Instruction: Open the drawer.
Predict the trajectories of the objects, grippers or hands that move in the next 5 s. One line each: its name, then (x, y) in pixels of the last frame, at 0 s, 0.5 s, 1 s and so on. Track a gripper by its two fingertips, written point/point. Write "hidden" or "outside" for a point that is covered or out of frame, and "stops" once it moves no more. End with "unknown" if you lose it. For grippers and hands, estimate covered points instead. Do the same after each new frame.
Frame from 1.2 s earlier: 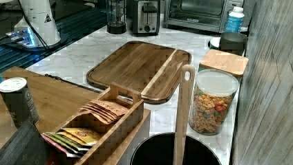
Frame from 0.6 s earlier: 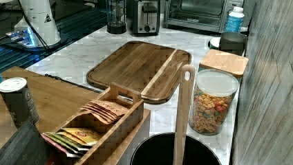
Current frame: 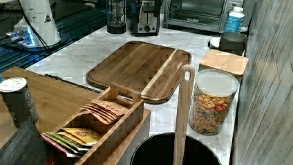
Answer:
wooden drawer with black handle: (68, 114) (68, 114) (68, 114) (68, 114) (68, 114) (68, 114) (68, 114) (68, 114) (68, 114) (69, 113) (82, 103)
black robot gripper: (135, 16)/(156, 10) (120, 35)/(143, 28) (106, 55)/(130, 46) (92, 74)/(117, 63) (100, 79)/(124, 67) (110, 80)/(131, 69) (98, 88)/(121, 78) (90, 95)/(114, 85) (93, 97)/(115, 87) (95, 97)/(117, 87) (107, 87)/(129, 78)

